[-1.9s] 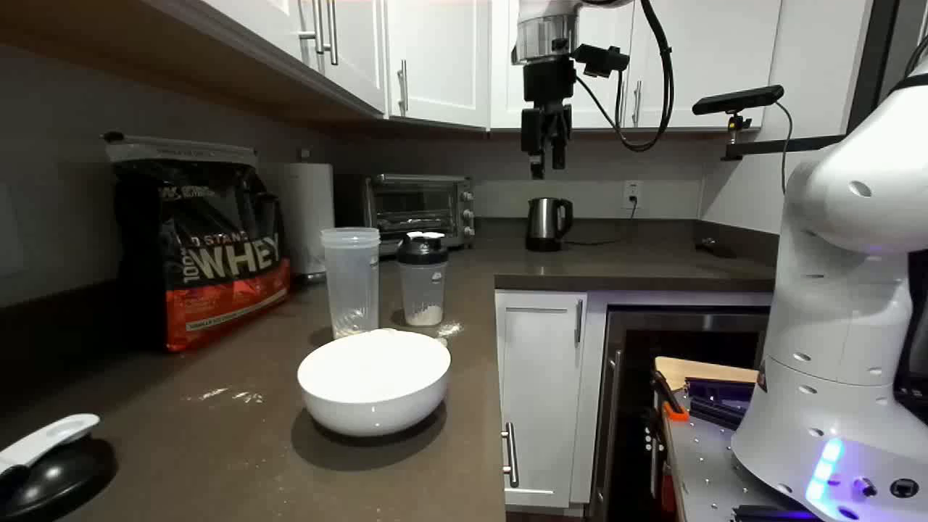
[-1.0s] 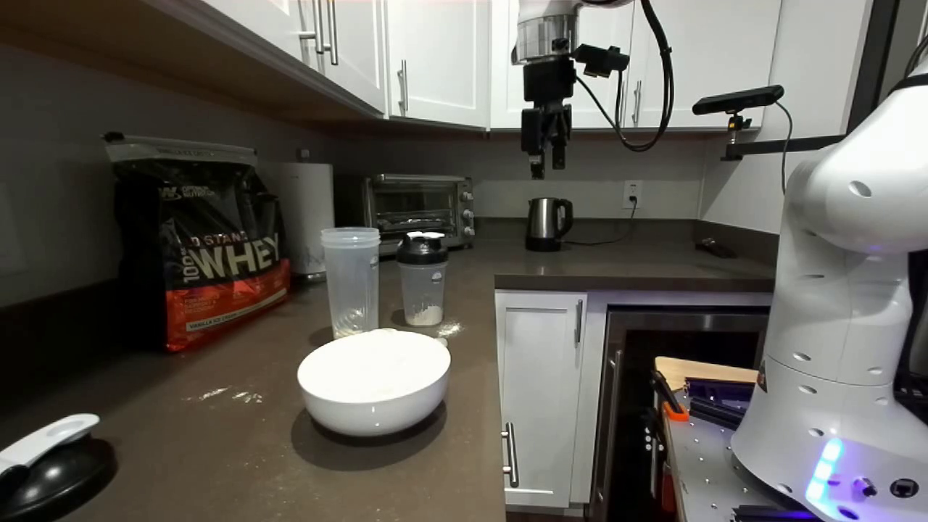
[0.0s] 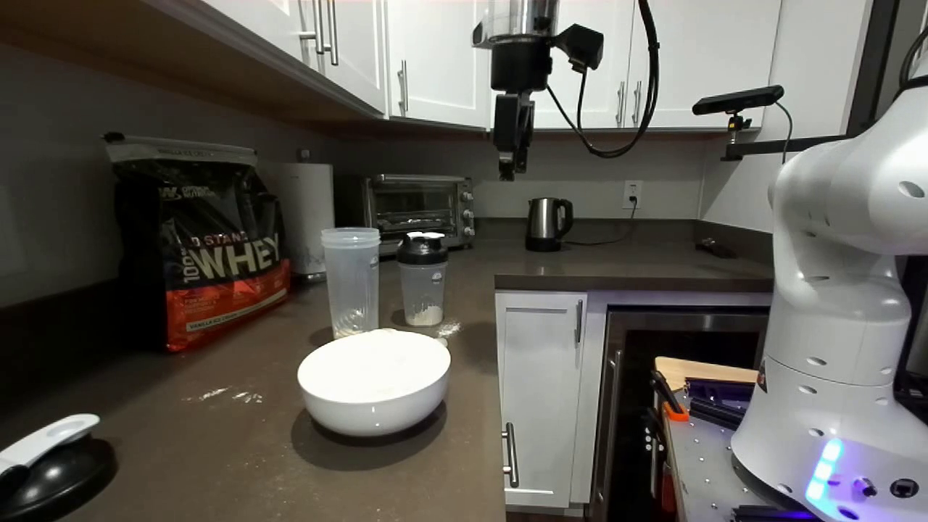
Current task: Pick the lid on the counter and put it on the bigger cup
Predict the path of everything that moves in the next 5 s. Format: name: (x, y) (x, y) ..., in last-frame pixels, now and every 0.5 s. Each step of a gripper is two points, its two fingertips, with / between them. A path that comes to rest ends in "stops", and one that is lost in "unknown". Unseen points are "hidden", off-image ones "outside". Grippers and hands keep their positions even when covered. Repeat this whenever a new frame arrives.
gripper: (520, 173)/(507, 181) (466, 179)/(459, 183) (415, 202)/(424, 205) (380, 220)/(407, 228) (377, 222)/(405, 230) (310, 220)/(341, 238) (184, 239)/(198, 274) (163, 279)/(174, 321) (147, 319)/(163, 367) (129, 326)/(148, 376) (124, 337)/(141, 386)

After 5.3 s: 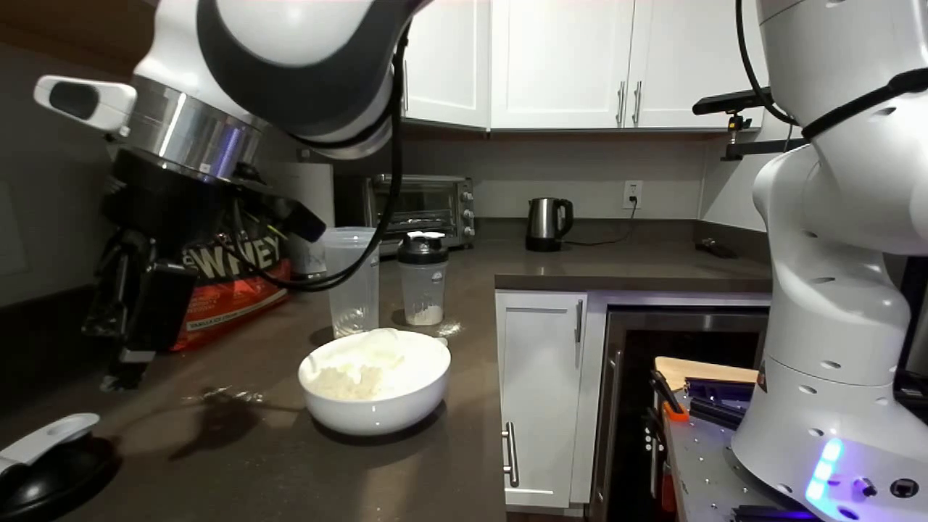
black lid with white flip cap: (41, 470) (41, 470) (41, 470) (41, 470) (42, 470) (38, 469) (22, 468) (18, 467) stops
gripper: (102, 336)/(119, 386) (61, 346)/(79, 397) (53, 375)/(77, 423) (47, 378)/(80, 419) (50, 393)/(80, 424) (61, 414)/(82, 435) (67, 417)/(73, 423) (70, 417)/(83, 428) (60, 411)/(97, 441) (45, 388)/(92, 426) (33, 390)/(80, 429)

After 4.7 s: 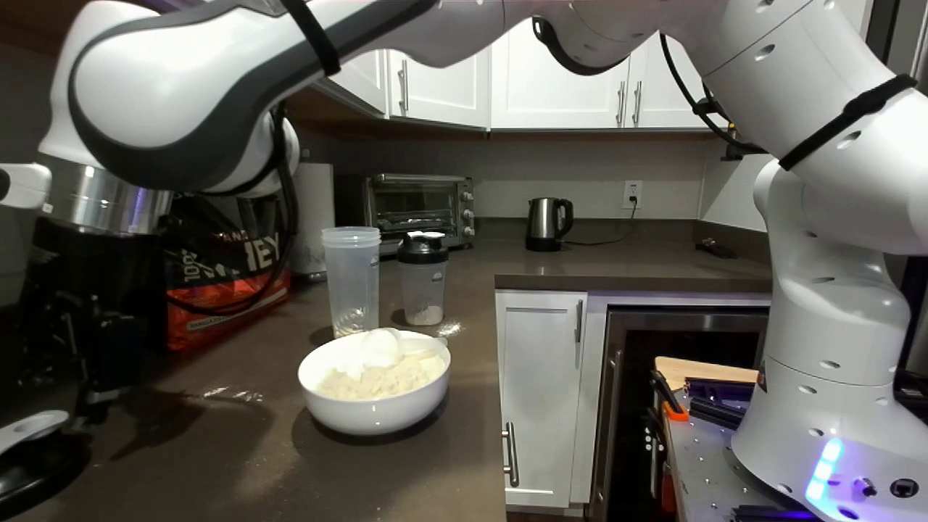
black lid with white flip cap: (12, 467) (13, 466) (16, 464) (24, 459) (31, 455) (67, 439) (104, 426) (136, 422) (161, 413) stops
gripper: (41, 385)/(87, 424) (25, 397)/(72, 436) (20, 420)/(52, 445) (39, 425)/(46, 431) (52, 418)/(57, 422) (96, 400)/(101, 404) (132, 390)/(137, 394) (159, 386)/(164, 390) (186, 360)/(191, 364) (194, 340)/(210, 351) (187, 331)/(226, 357)

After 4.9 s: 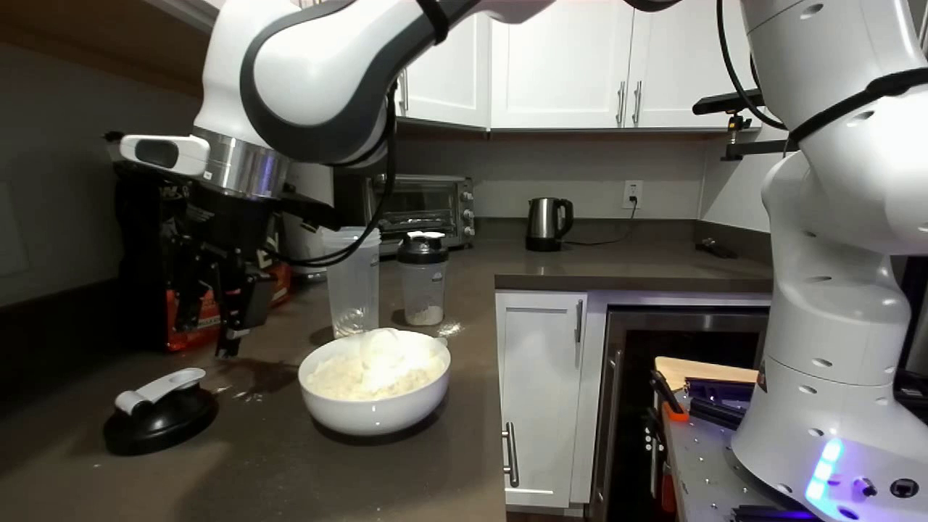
black lid with white flip cap: (161, 413) (161, 413) (162, 414) (163, 414) (164, 415) (167, 408) (179, 398) (200, 378) (211, 342) (220, 320) (235, 297)
gripper: (188, 332)/(224, 356) (187, 341)/(233, 372) (173, 346)/(217, 375) (166, 357)/(208, 384) (179, 380)/(203, 396) (182, 378)/(199, 390) (192, 362)/(209, 374) (216, 345)/(234, 358) (227, 312)/(245, 324) (236, 291)/(254, 304) (250, 270)/(267, 282)

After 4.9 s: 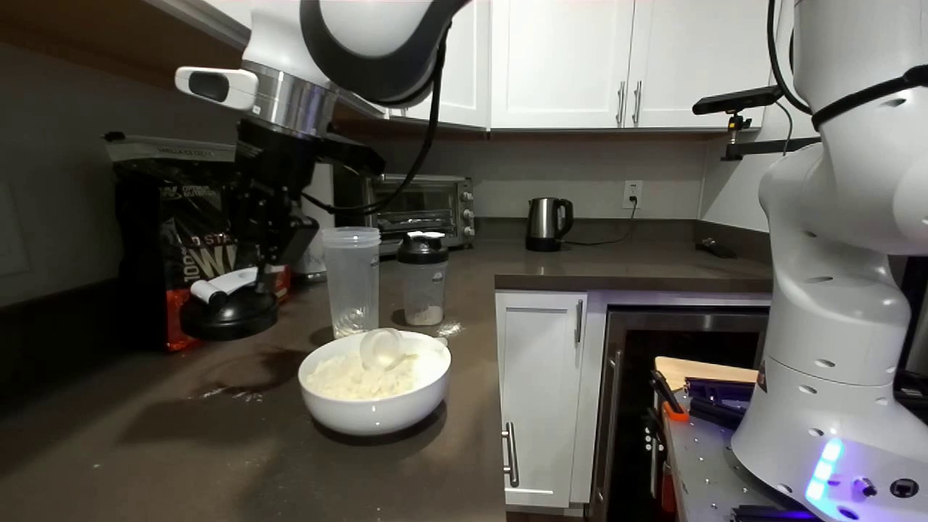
black lid with white flip cap: (229, 306) (251, 274) (267, 247) (285, 227) (301, 216) (306, 213) (308, 212) (318, 213) (333, 216) stops
gripper: (245, 278)/(263, 290) (268, 247)/(285, 260) (281, 223)/(297, 236) (298, 199)/(313, 211) (322, 198)/(332, 207) (324, 195)/(330, 203) (323, 195)/(327, 203) (336, 197)/(339, 205) (352, 200)/(355, 207) stops

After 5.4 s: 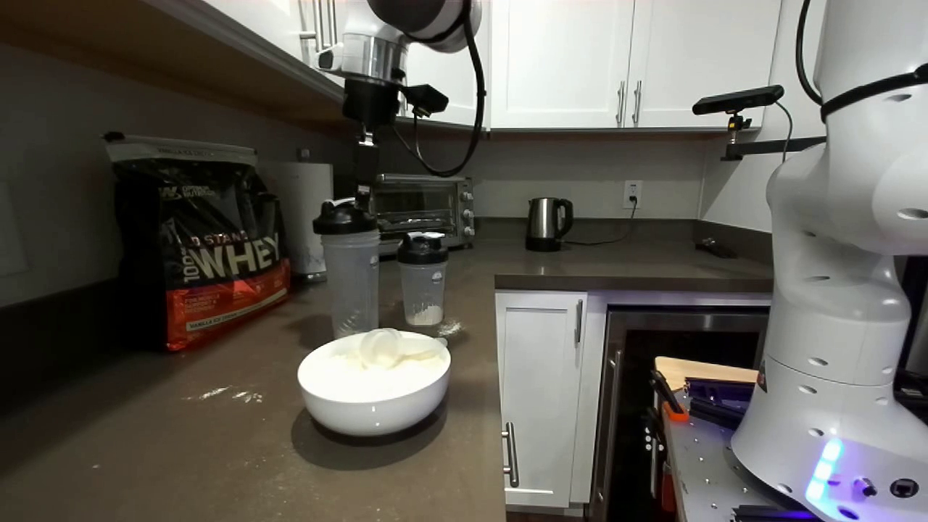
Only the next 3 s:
gripper: (362, 205)/(362, 210) (363, 209)/(363, 214) (361, 211)/(361, 215) (362, 203)/(360, 210) (360, 174)/(358, 182) (372, 152)/(372, 158) (388, 147)/(390, 152)

